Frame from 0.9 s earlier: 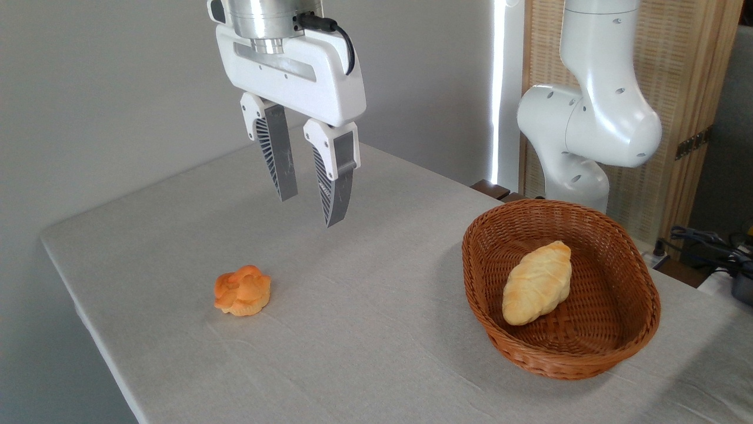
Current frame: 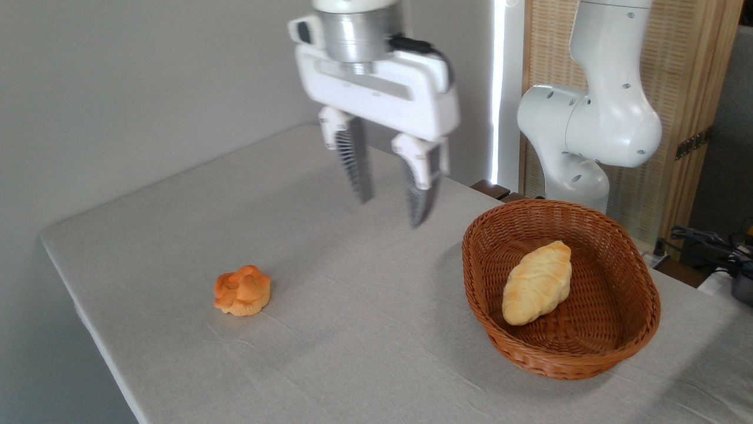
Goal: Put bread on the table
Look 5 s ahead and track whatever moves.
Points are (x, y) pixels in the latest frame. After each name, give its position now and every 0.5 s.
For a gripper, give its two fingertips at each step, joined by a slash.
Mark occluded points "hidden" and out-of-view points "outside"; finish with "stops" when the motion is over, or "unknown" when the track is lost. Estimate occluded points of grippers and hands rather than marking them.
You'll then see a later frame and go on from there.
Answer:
long pale bread loaf: (538, 283) (538, 283) (538, 283) (537, 283) (538, 280) (548, 260) (470, 239) (294, 236) (257, 255) (258, 265) (269, 309)
robot gripper: (366, 200)/(418, 225) (458, 225)/(511, 253) (501, 251)/(552, 279) (515, 267)/(563, 294) (521, 266)/(564, 293) (537, 246)/(566, 264) (470, 229)/(484, 240) (303, 234)/(309, 242) (265, 248)/(273, 261) (260, 239)/(274, 267) (257, 233)/(276, 269)

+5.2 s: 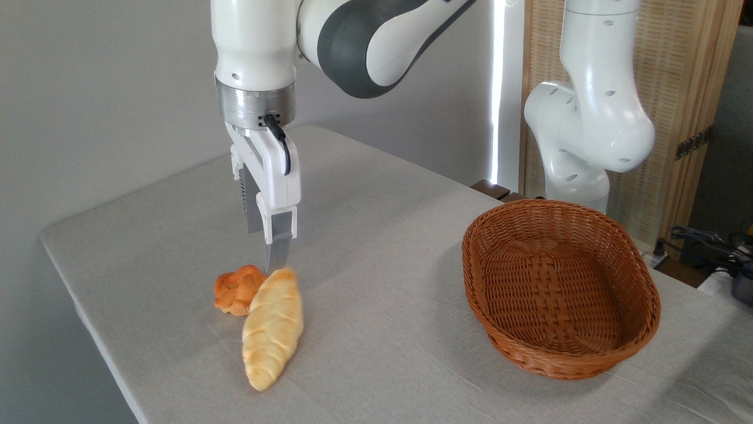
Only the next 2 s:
robot gripper: (255, 231)/(277, 270) (265, 210)/(293, 245) (277, 189)/(312, 220) (275, 186)/(309, 216) (270, 187)/(304, 216)

